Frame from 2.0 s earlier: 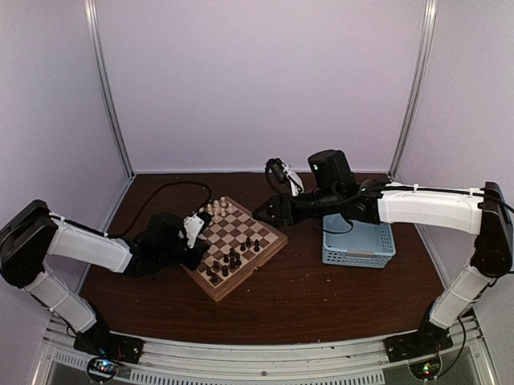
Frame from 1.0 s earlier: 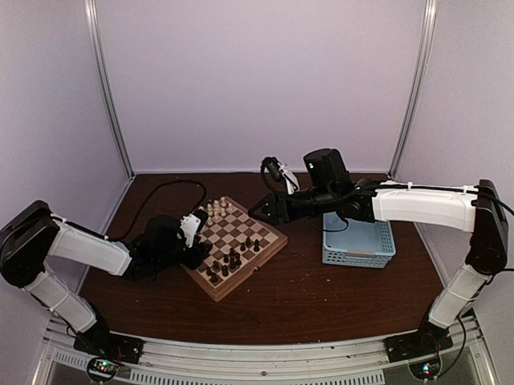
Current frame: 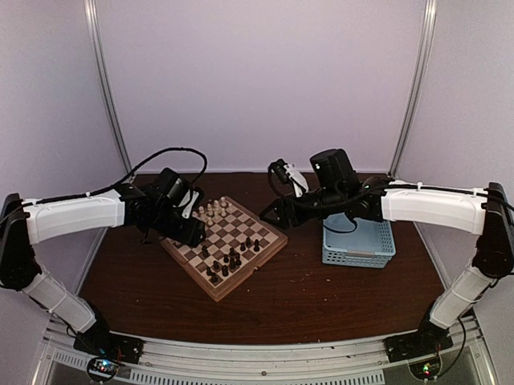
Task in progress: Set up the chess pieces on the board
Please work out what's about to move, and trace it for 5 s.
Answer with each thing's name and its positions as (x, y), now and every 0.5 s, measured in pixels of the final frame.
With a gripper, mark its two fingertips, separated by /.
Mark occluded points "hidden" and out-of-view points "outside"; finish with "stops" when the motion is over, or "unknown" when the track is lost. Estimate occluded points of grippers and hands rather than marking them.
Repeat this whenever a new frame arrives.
dark chess piece: (205, 251) (205, 251) (210, 248) (229, 237) (249, 226) (264, 228) (263, 234) (261, 239) stops
robot's left gripper: (186, 232)/(204, 238) (193, 243)/(206, 249) (201, 249)/(203, 250) (217, 221)/(218, 221) (245, 221)/(247, 221) (262, 227)/(263, 228) (262, 232)/(263, 233) (259, 238)/(261, 239) (261, 237)/(263, 239) (260, 232)/(268, 238) (256, 206)/(267, 215)
robot's right gripper: (261, 216)/(275, 210) (270, 210)/(285, 202) (275, 211)/(289, 203) (276, 210)/(291, 202) (291, 207)/(307, 200) (308, 202)/(325, 198) (314, 202)/(330, 197) (315, 202)/(331, 198) (315, 201)/(331, 197) (316, 200)/(333, 196) (352, 188)/(381, 190)

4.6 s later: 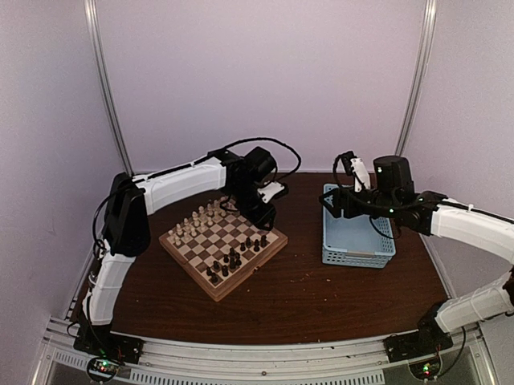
dark chess pawn: hidden hidden hidden hidden hidden hidden hidden hidden (338, 234) (345, 234) (353, 237)
robot's left gripper: (263, 224)/(271, 230) (251, 192)/(264, 203) (219, 182)/(246, 199) (205, 197)/(233, 213) (209, 193)/(237, 210) (206, 196)/(233, 212) (194, 199)/(222, 215) (192, 200)/(220, 216) (193, 204)/(220, 220) (203, 181)/(232, 195) (205, 190)/(233, 205)
robot's right gripper: (320, 198)/(339, 195) (362, 190)/(391, 193) (386, 213)/(407, 217) (353, 219)/(366, 220) (330, 244)/(338, 243) (330, 250)/(333, 249) (341, 228)/(345, 227) (345, 230)/(349, 229) (339, 238)/(349, 237) (344, 228)/(354, 227) (365, 236)/(376, 234)

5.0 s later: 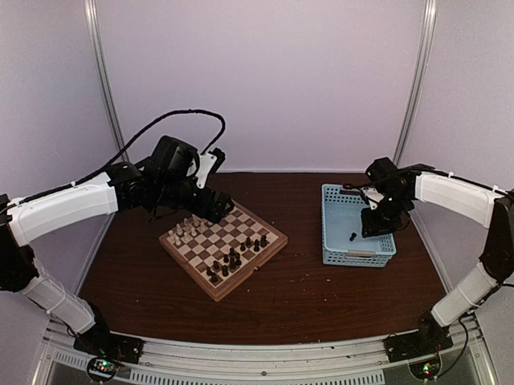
dark chess pawn: (353, 237) hidden hidden hidden hidden hidden (358, 231) (352, 211) (329, 192) hidden hidden
robot's left gripper: (205, 191)/(233, 206) (205, 189)/(231, 204) (202, 189)/(228, 206) (204, 189)/(230, 206) (204, 189)/(230, 206) (204, 189)/(230, 206) (208, 185)/(233, 202) (226, 186)/(249, 200) (237, 189)/(255, 197) (201, 192)/(219, 191) (197, 201)/(213, 202)
robot's right gripper: (364, 235)/(375, 234) (366, 252)/(377, 247) (362, 255)/(372, 249) (356, 246)/(360, 244) (355, 246)/(362, 244) (356, 249)/(360, 248) (356, 240)/(358, 240) (352, 203)/(355, 203) (315, 188)/(317, 188) (264, 221)/(266, 219) (250, 222)/(252, 220)

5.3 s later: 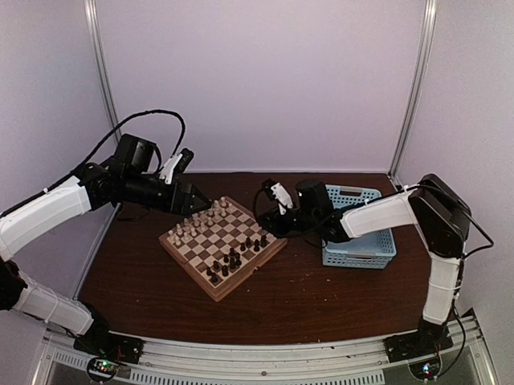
robot's left gripper: (193, 203)/(210, 205) (190, 205)/(207, 207) (188, 206)/(206, 210) (188, 204)/(206, 207) (187, 204)/(207, 208) (186, 204)/(208, 208) (185, 205)/(207, 210) stops
robot's right gripper: (256, 220)/(259, 219) (258, 220)/(261, 219) (257, 223)/(260, 221) (257, 226)/(261, 223) (257, 219)/(263, 216) (259, 224)/(267, 220) (256, 222)/(262, 218) (258, 227)/(262, 224) (257, 226)/(259, 225) (254, 232)/(255, 230) (255, 234)/(257, 232)

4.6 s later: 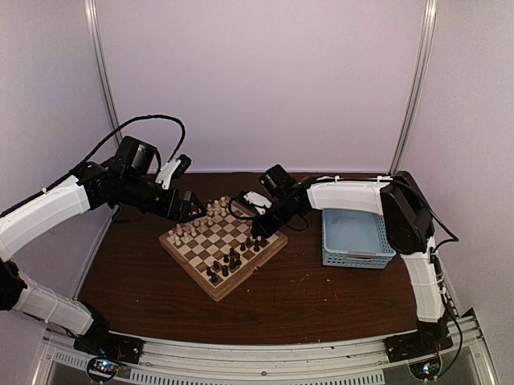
tall dark brown chess piece: hidden hidden hidden hidden hidden hidden hidden (360, 249) (357, 226) (321, 199) (268, 243)
robot's left gripper: (182, 207)/(205, 213) (182, 207)/(205, 213) (182, 207)/(205, 212) (176, 205)/(201, 212) (166, 196)/(192, 206) (170, 189)/(195, 200) (171, 186)/(196, 198) (171, 185)/(195, 197) (172, 185)/(196, 197) (195, 192)/(216, 199) (228, 193)/(244, 199)
robot's right gripper: (254, 233)/(256, 232) (254, 235)/(258, 232) (252, 230)/(258, 226) (284, 203)/(291, 199) (351, 222)/(361, 220) (359, 236)/(368, 231) (358, 254)/(366, 247) (357, 253)/(360, 251) (350, 217)/(354, 215) (321, 190)/(324, 190) (276, 182)/(279, 182)

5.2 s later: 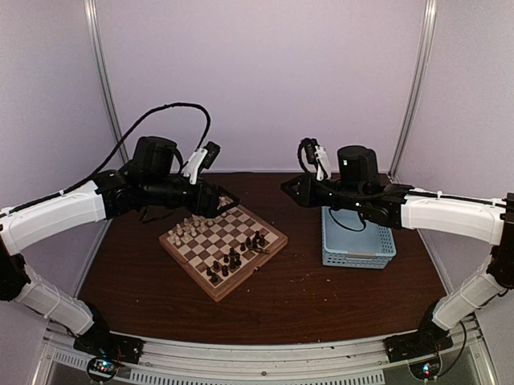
tall dark brown chess piece: (260, 250) (260, 250) (260, 250) (260, 251) (261, 252) (260, 230) (258, 208) (252, 205) (249, 206) (247, 208) (247, 210)
robot's left gripper: (220, 193)/(238, 202) (207, 200)/(226, 211) (202, 201)/(223, 212) (201, 202)/(221, 214) (199, 203)/(220, 215) (199, 203)/(219, 214) (221, 197)/(234, 192) (233, 201)/(243, 194) (238, 203)/(245, 198) (241, 202)/(242, 201) (234, 197)/(235, 196)
robot's right gripper: (281, 187)/(285, 187) (266, 236)/(272, 233) (265, 256)/(272, 251) (262, 254)/(268, 248) (261, 256)/(264, 253) (265, 248)/(267, 245) (263, 218)/(266, 215) (257, 211)/(259, 207) (253, 215)/(256, 211) (253, 217)/(255, 214) (256, 219)/(258, 216)

